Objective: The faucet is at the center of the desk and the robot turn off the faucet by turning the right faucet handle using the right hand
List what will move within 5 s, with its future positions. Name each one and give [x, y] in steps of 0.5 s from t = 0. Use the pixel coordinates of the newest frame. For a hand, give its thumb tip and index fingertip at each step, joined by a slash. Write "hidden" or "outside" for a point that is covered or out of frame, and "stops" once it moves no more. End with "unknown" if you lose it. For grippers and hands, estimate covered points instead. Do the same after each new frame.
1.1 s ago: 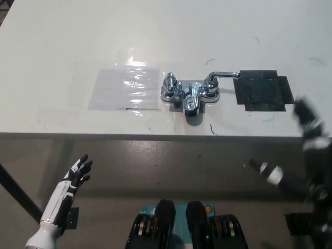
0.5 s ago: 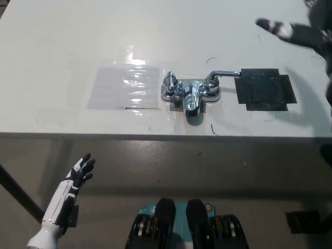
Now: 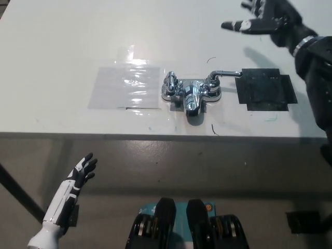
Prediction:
chrome faucet lever handle: [223, 76] [223, 76] [223, 76] [221, 76] [218, 76] [216, 79] [211, 81] [206, 81] [205, 81] [206, 81] [212, 81]
left robot hand: [86, 158]/[92, 154] [86, 158]/[92, 153] [86, 157]/[92, 153] [87, 157]/[92, 152] [87, 155]/[93, 150] [87, 154]/[93, 149] [88, 153]/[94, 148] [88, 152]/[94, 147] stops
right robot hand: [221, 25]/[239, 0] [208, 65]/[222, 25] [206, 79]/[218, 42] [202, 79]/[215, 43] [199, 81]/[210, 45] [195, 90]/[204, 51] [187, 90]/[204, 51] [177, 80]/[207, 46] [174, 70]/[213, 45] [174, 68]/[219, 45] [204, 35]/[257, 9]

